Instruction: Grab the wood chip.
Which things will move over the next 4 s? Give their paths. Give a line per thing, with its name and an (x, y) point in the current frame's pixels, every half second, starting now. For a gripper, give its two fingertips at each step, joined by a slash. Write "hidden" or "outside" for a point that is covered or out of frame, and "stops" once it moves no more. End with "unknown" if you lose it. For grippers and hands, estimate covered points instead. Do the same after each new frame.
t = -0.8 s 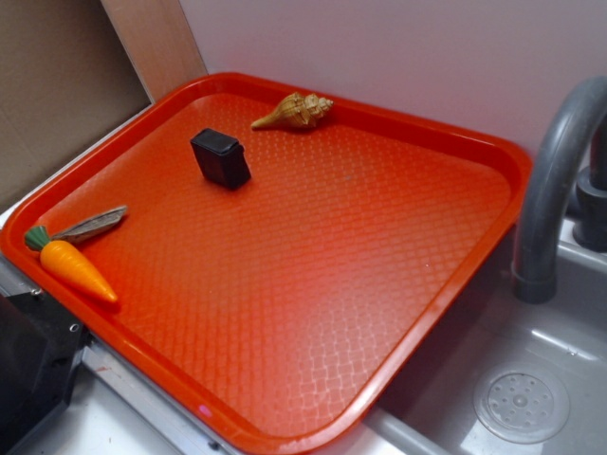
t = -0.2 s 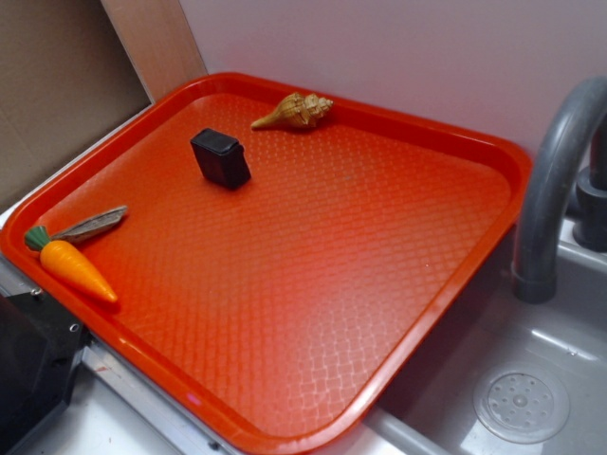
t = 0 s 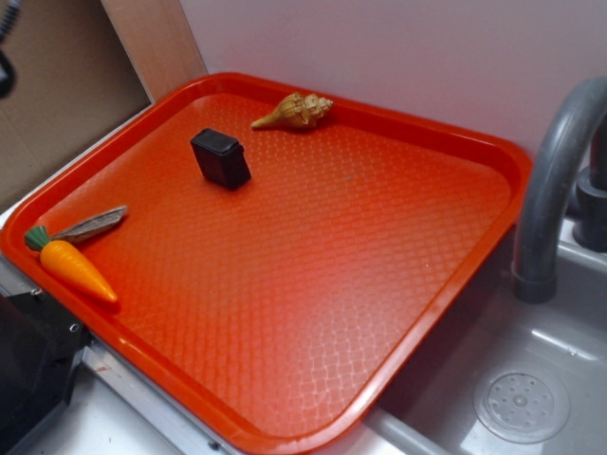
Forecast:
wood chip: (91, 226) (91, 226) (91, 226) (91, 227) (91, 227) (86, 227) (74, 221) (57, 175) (49, 133)
orange toy carrot: (70, 265) (70, 265) (70, 265) (71, 266) (71, 266) (70, 264) (66, 265) (74, 268) (83, 268)
robot's right gripper: outside/(6, 82) (34, 124)/(69, 140) (62, 188)/(96, 213) (81, 219)/(111, 248) (84, 223)/(105, 246) (83, 226)/(99, 243) (66, 219)/(82, 234) (64, 177)/(82, 191) (68, 72)/(89, 85)

